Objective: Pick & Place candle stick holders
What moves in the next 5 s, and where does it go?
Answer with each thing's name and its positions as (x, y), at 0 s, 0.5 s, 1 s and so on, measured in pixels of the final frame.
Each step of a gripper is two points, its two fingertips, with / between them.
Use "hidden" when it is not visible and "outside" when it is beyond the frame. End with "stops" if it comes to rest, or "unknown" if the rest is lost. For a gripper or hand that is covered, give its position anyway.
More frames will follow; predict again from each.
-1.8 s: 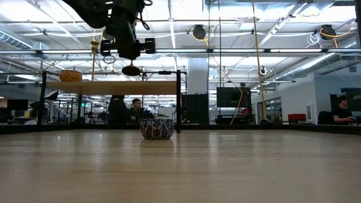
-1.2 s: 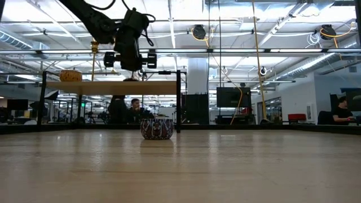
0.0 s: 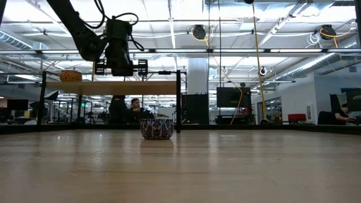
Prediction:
robot's left gripper: (128, 73)/(128, 73) (128, 75)/(128, 75) (127, 75)/(129, 75) (129, 74)/(132, 74) (131, 70)/(135, 71) (124, 56)/(129, 57) (126, 60)/(130, 60) (129, 59)/(133, 59) (128, 60)/(133, 60) (122, 62)/(135, 61) (123, 51)/(133, 50)

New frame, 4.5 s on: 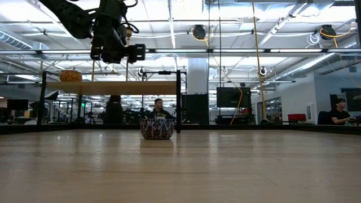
robot's left gripper: (122, 62)/(135, 61) (123, 51)/(133, 50) (128, 64)/(128, 64) (129, 74)/(130, 74) (132, 72)/(132, 72) (133, 80)/(133, 80) (132, 82)/(132, 82) (132, 87)/(132, 87) (128, 88)/(128, 88) stops

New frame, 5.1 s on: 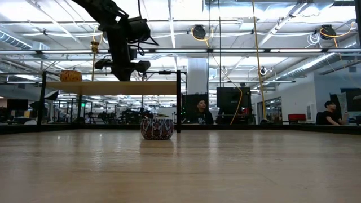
robot's left gripper: (130, 87)/(130, 87) (128, 71)/(128, 71) (119, 29)/(119, 29) (108, 3)/(108, 3) outside outside outside outside outside outside outside
robot's right gripper: outside outside outside outside outside outside outside outside outside (260, 68)/(269, 87) (234, 63)/(238, 80)

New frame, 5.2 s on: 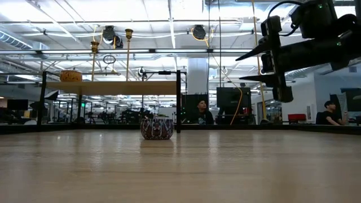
robot's right gripper: (235, 64)/(238, 81) (235, 61)/(238, 79) (234, 62)/(237, 79) (236, 57)/(239, 75) (249, 40)/(248, 61) (251, 34)/(249, 56) (253, 36)/(251, 58) stops

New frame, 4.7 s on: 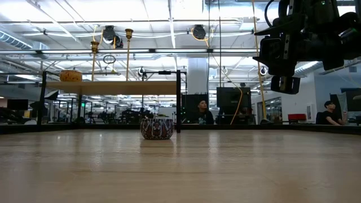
grey and white patterned candle tin: hidden hidden hidden hidden hidden (49, 41) (104, 43) (105, 51) (107, 61) (112, 65) (112, 67)
robot's left gripper: outside outside outside outside outside (25, 59)/(88, 58) (82, 47)/(110, 47) (93, 59)/(112, 58) (98, 65)/(116, 65) (103, 72)/(120, 73) (104, 75)/(121, 76)

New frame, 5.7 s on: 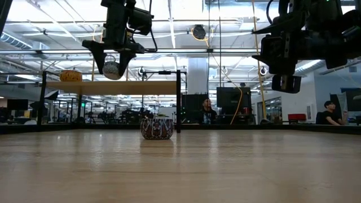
grey and white patterned candle tin: (112, 70) (112, 70) (109, 76) (109, 76) (109, 76) (109, 76) (110, 77) (112, 77) (114, 77) (116, 77) (118, 77)
robot's left gripper: (100, 74)/(119, 76) (100, 74)/(119, 76) (97, 82)/(116, 84) (99, 83)/(118, 84) (100, 83)/(117, 85) (102, 84)/(119, 85) (103, 84)/(120, 86) (101, 83)/(124, 84) (104, 69)/(125, 71) (101, 64)/(121, 65) (135, 42)/(145, 36)
robot's right gripper: (252, 37)/(251, 59) (253, 37)/(252, 59) (253, 37)/(252, 59) (253, 37)/(252, 59) (252, 37)/(251, 59) (252, 37)/(251, 59) (251, 38)/(250, 60) (250, 39)/(250, 60) (249, 41)/(249, 62) (249, 41)/(249, 62) (250, 46)/(250, 67)

